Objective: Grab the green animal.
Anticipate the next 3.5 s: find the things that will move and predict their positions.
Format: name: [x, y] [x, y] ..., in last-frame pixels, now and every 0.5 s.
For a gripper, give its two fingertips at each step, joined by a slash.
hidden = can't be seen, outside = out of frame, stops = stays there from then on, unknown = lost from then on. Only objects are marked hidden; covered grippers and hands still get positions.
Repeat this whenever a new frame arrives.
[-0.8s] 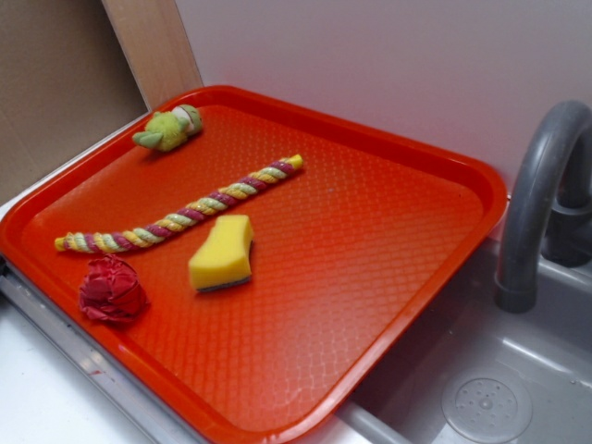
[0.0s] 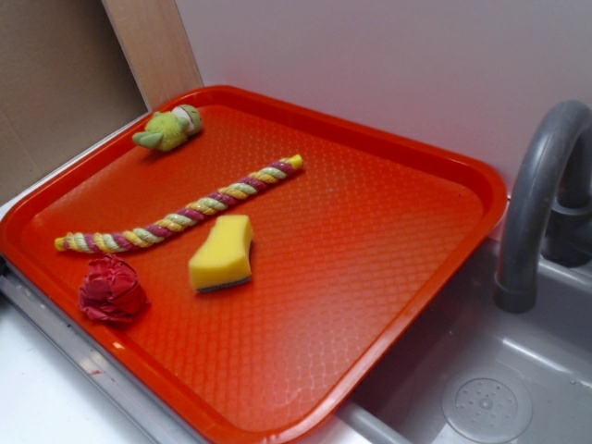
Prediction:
green plush animal: [169, 129] [169, 129] [169, 129] [168, 128] [164, 128] [149, 133] [82, 72] [48, 20]
black robot gripper: outside [54, 46]/[81, 54] [118, 92]/[144, 101] [161, 113]/[185, 124] [162, 114]/[185, 127] [150, 119]/[170, 134] [80, 53]/[101, 63] [47, 5]/[67, 7]

